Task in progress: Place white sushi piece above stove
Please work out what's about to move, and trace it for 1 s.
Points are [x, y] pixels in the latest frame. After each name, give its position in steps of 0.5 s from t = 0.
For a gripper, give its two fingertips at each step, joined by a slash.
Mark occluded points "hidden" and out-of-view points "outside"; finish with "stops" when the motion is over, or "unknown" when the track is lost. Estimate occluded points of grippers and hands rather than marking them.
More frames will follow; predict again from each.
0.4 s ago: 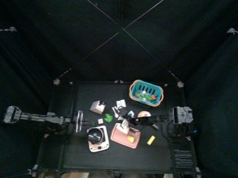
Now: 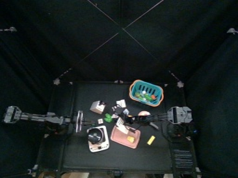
right gripper: [113, 121]/[112, 114] [102, 122]/[101, 115] [97, 123]/[96, 116]

